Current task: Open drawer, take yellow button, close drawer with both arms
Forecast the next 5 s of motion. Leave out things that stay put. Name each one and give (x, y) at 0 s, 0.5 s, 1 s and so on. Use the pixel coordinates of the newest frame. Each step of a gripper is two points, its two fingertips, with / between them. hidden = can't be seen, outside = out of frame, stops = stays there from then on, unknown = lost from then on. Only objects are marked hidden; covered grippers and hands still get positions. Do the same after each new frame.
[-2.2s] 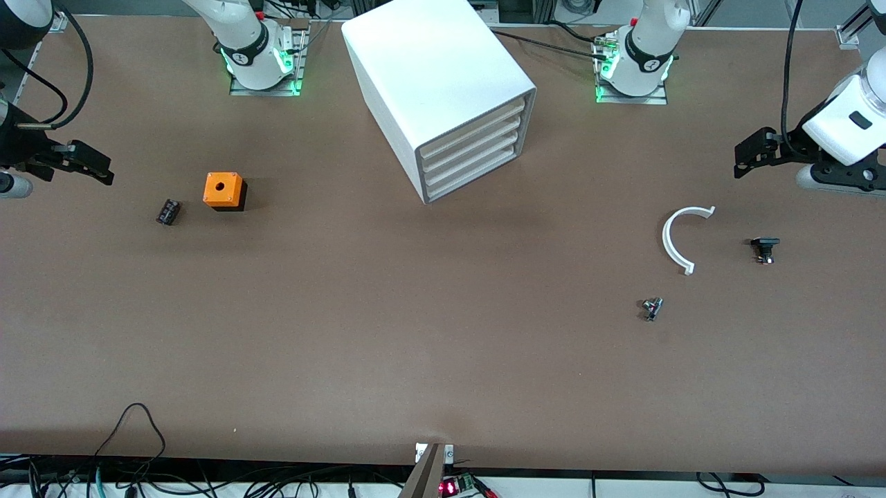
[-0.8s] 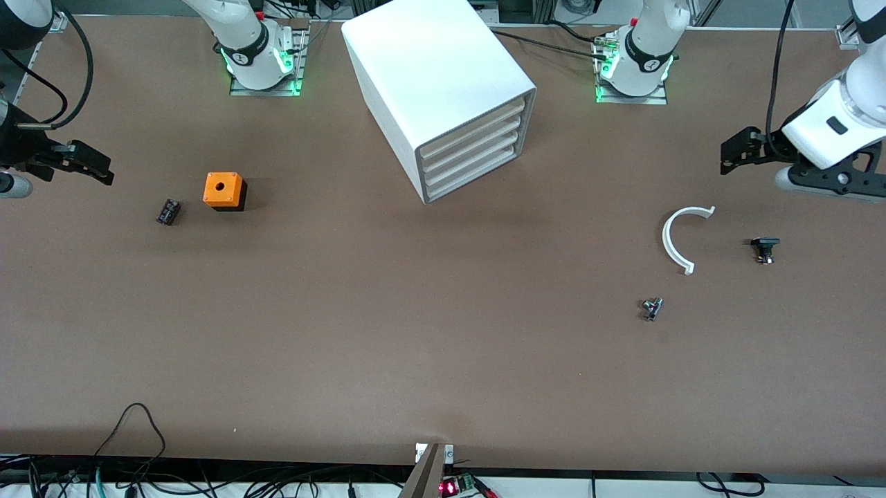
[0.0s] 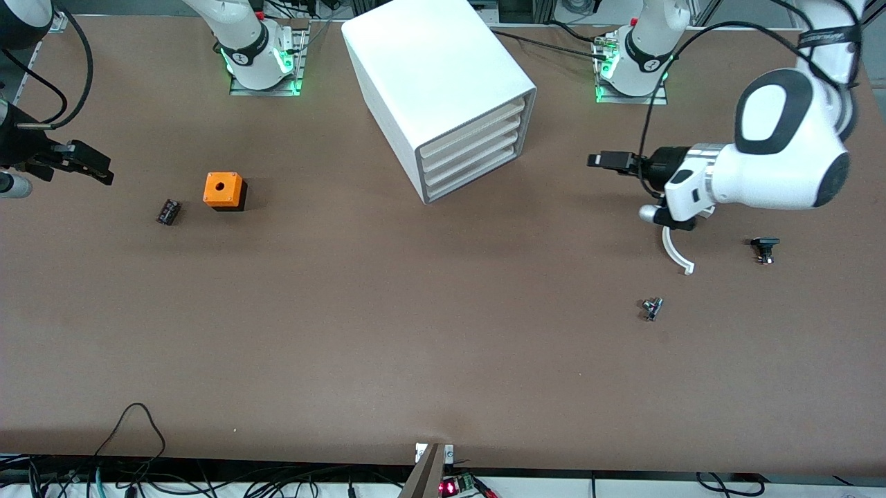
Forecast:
white drawer: (453, 86) (453, 86) (453, 86) (455, 90) (474, 121) (497, 158) (501, 166) stops
yellow button with black body: hidden hidden hidden hidden (467, 144) (492, 181) (496, 190) stops
robot's left gripper: (588, 160)/(616, 169) (516, 139)/(539, 146) (489, 120)/(510, 126) (487, 115)/(497, 119) (515, 158)/(520, 160) (539, 201)/(550, 202) (593, 226)/(626, 236) (692, 198)/(742, 212) (744, 170)/(803, 181) stops
robot's right gripper: (53, 176)/(108, 180) (53, 176)/(108, 180) (52, 176)/(108, 180) (52, 176)/(108, 180) (55, 177)/(110, 181) (65, 182)/(120, 185) (94, 186)/(148, 185) (179, 199)/(231, 187) (338, 192)/(382, 163) (433, 192)/(457, 151) (460, 200)/(461, 157)

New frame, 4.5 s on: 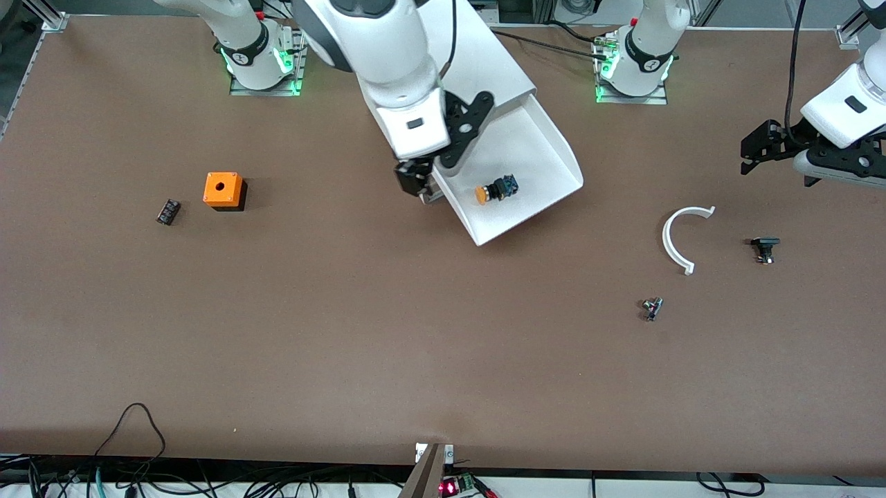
white drawer: (501, 166) (501, 166) (501, 166) (501, 166) (501, 166) (501, 166) (501, 166) (501, 166) (501, 166) (499, 164) (485, 143)
yellow button with black body: (496, 190) (496, 190) (496, 190) (496, 190) (496, 190) (495, 189) (493, 186) (479, 185) (389, 225) (307, 255) (250, 252)
robot's left gripper: (744, 170)/(803, 181) (744, 174)/(802, 178) (748, 174)/(805, 177) (749, 174)/(805, 177) (749, 174)/(805, 177) (748, 175)/(804, 178) (740, 183)/(795, 186) (718, 200)/(769, 196) (630, 238)/(669, 226) (559, 240)/(594, 223) (506, 209)/(541, 194)
robot's right gripper: (426, 193)/(453, 153) (459, 199)/(461, 155) (489, 193)/(484, 153) (494, 193)/(488, 154) (497, 205)/(491, 167) (499, 199)/(494, 172) (497, 198)/(494, 179) (494, 193)/(492, 172) (403, 239)/(415, 217) (292, 266)/(312, 249) (234, 257)/(257, 249)

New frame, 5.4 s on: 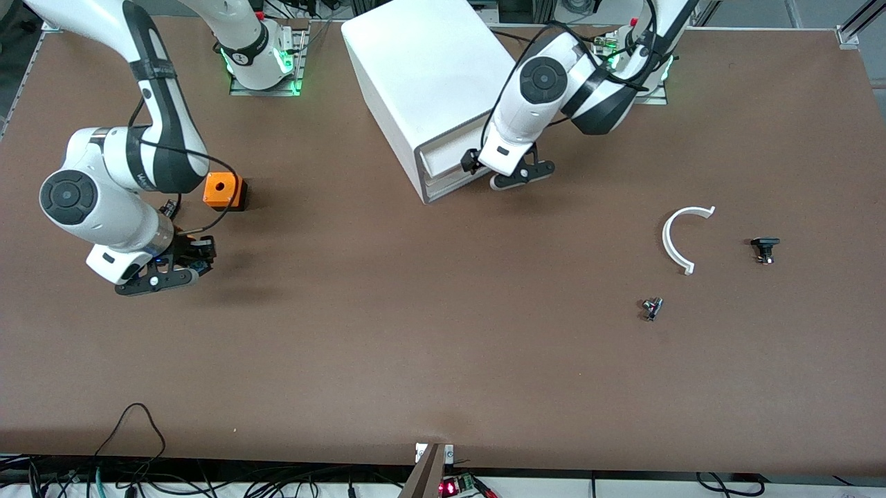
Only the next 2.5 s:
white drawer: (464, 107) (454, 88) stops
robot's left gripper: (472, 171)/(508, 160) (460, 156)/(495, 146) (498, 192)/(536, 185) (641, 216)/(687, 220) (697, 184)/(754, 190) unknown
robot's right gripper: (185, 263)/(207, 259) (184, 260)/(203, 257) (182, 255)/(211, 254) (167, 245)/(208, 247) (133, 228)/(184, 231) unknown

